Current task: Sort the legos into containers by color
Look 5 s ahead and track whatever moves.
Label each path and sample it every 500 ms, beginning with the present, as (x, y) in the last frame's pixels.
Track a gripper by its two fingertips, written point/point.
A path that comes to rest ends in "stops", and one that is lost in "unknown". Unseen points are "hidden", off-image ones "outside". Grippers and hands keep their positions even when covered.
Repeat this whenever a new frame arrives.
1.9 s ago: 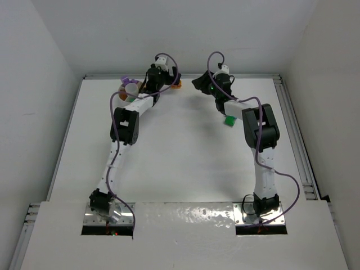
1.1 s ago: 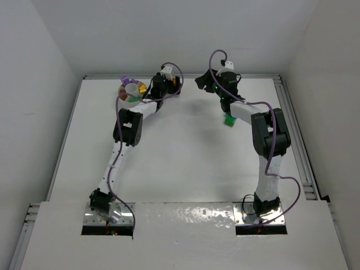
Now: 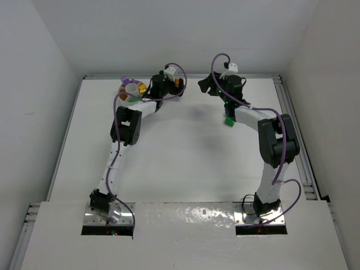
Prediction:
orange lego brick: (177, 84) (177, 84) hidden (182, 87) (184, 89) (161, 57) (148, 68) hidden hidden hidden hidden
robot's left gripper: (173, 80)/(186, 86) (173, 71)/(187, 77) (176, 79)/(188, 84) (175, 84)/(187, 90) (179, 85)/(188, 91) (162, 55)/(172, 61) (143, 67)/(153, 74) (119, 71)/(132, 76) (110, 88)/(123, 91) (105, 96)/(118, 98) (110, 92)/(122, 97)
robot's right gripper: (200, 82)/(209, 83) (200, 83)/(209, 84) (200, 84)/(209, 84) (200, 84)/(210, 85) (202, 79)/(212, 79) (203, 86)/(214, 85) (202, 91)/(212, 90) stops

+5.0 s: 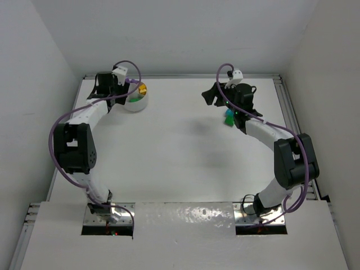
orange lego brick: hidden hidden hidden hidden hidden hidden (152, 82) (157, 88) hidden hidden hidden
robot's left gripper: (109, 93)/(122, 97) (115, 91)/(127, 96) (113, 88)/(124, 94) (108, 83)/(120, 89) (105, 75)/(117, 81) (125, 69)/(138, 72) (151, 76)/(157, 88) (157, 83)/(161, 97) (158, 83)/(161, 97) (156, 82)/(160, 95) (156, 80)/(161, 100)
robot's right gripper: (203, 93)/(214, 92) (204, 94)/(214, 93) (205, 94)/(216, 93) (205, 94)/(216, 93) (205, 94)/(215, 93) (204, 94)/(214, 93) (175, 75)/(186, 73) (155, 88)/(167, 86) (150, 90)/(161, 88) (153, 88)/(157, 87) (153, 90)/(157, 90)

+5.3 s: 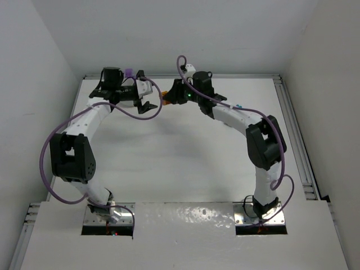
orange lego brick: (166, 98) (167, 114) (164, 114) (163, 113) (157, 97) (147, 82) (143, 84) (139, 85) (137, 86) (136, 86) hidden
robot's left gripper: (154, 85)/(158, 106) (162, 100)/(158, 121) (163, 108)/(161, 121) (164, 110)/(162, 117) (159, 104)/(161, 110) (141, 80)/(146, 82) (133, 77)/(138, 79) (135, 81)/(141, 83) (133, 82)/(138, 85) (131, 84)/(136, 86) (129, 84)/(138, 88)
robot's right gripper: (165, 97)/(169, 96) (168, 116)/(170, 111) (166, 117)/(167, 111) (165, 116)/(166, 110) (167, 115)/(177, 99) (185, 100)/(202, 94) stops

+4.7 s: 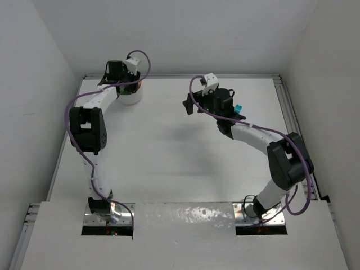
turquoise lego piece: (233, 112) (233, 112) hidden hidden hidden (232, 112) (231, 112) (218, 106) (207, 104) (197, 101) (196, 102)
green lego brick: hidden hidden hidden hidden hidden (227, 120) (226, 121) (212, 114) (201, 111) (190, 108) (186, 108)
robot's left gripper: (130, 84)/(137, 86) (129, 83)/(138, 87) (128, 76)/(139, 80) (130, 71)/(141, 75) (134, 82)/(144, 86) (135, 83)/(145, 86) (142, 85)/(151, 90) (178, 112)/(185, 129) (184, 100)/(194, 119) (184, 102)/(193, 120) (185, 103)/(192, 118)
robot's right gripper: (184, 102)/(201, 95) (183, 102)/(199, 95) (181, 102)/(197, 94) (227, 92)/(246, 97) (229, 100)/(245, 107) (233, 109)/(242, 113) (234, 111)/(238, 114) (207, 98)/(212, 101) (200, 99)/(204, 103) (197, 97)/(201, 102) (195, 98)/(199, 102)

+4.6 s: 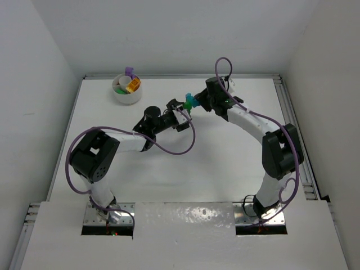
turquoise lego piece: (194, 101) (197, 103) (200, 105) (207, 107) (205, 133) (200, 135) (206, 138) stops
green lego brick: (187, 107) (186, 108) (185, 109) hidden (174, 114) (173, 122) (174, 124) (174, 123) (173, 122) (164, 117) hidden
small green lego piece: hidden hidden (187, 110) hidden (179, 114) (178, 122) (179, 123) (179, 122) (178, 121) (186, 109) (190, 105)
robot's left gripper: (185, 104)/(192, 118) (186, 104)/(191, 116) (185, 104)/(190, 114) (178, 115)/(183, 125) (173, 110)/(175, 120) (173, 119)/(174, 128) (173, 120)/(173, 130) (174, 120)/(173, 130) (173, 119)/(172, 129) (166, 115)/(167, 123) (115, 84)/(124, 87)
robot's right gripper: (196, 97)/(200, 102) (195, 98)/(199, 102) (196, 98)/(200, 102) (210, 102)/(214, 106) (206, 128)/(211, 128) (198, 129)/(204, 126) (193, 128)/(202, 118) (179, 130)/(182, 114) (176, 125)/(176, 121) (183, 116)/(186, 112) (185, 110)/(189, 107)

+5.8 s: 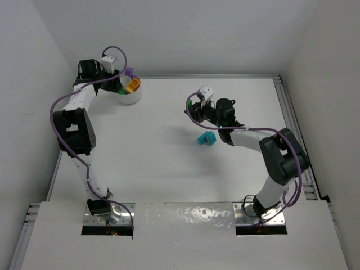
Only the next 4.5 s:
small green lego piece: (190, 104) (190, 104) (190, 103) (190, 103) (180, 105) hidden hidden hidden (122, 80) (117, 80)
robot's left gripper: (113, 83)/(121, 86) (116, 84)/(123, 88) (116, 85)/(125, 89) (115, 83)/(126, 89) (115, 71)/(124, 77) (156, 94)/(162, 103) (160, 102)/(166, 107) (164, 103)/(165, 104) (142, 89)/(145, 89) (111, 70)/(113, 71)
robot's right gripper: (186, 110)/(190, 107) (186, 109)/(189, 106) (186, 110)/(190, 107) (186, 110)/(189, 107) (182, 110)/(185, 106) (163, 111)/(167, 106) (163, 110)/(166, 106) (163, 109)/(166, 105) (160, 110)/(176, 97) (165, 114)/(180, 101)

